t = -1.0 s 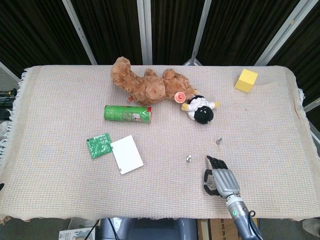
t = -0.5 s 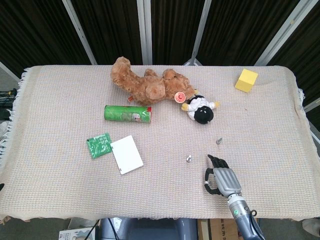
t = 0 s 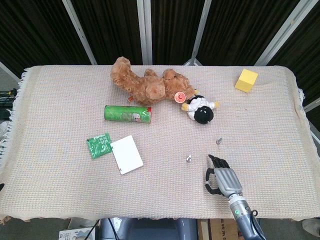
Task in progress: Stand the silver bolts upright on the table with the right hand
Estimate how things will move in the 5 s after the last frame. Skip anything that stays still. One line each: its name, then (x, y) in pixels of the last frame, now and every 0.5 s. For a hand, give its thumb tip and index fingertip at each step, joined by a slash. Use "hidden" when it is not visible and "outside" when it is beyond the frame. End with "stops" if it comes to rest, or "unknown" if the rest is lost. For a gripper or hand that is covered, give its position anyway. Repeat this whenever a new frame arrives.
right robot hand: (206, 185)/(207, 181) (207, 185)/(208, 181) (208, 185)/(209, 181) (208, 185)/(209, 181) (209, 185)/(209, 181) (209, 185)/(209, 181) (209, 185)/(209, 181) (209, 186)/(209, 181) (218, 187)/(216, 175) (236, 186)/(235, 165) (268, 182)/(273, 153)

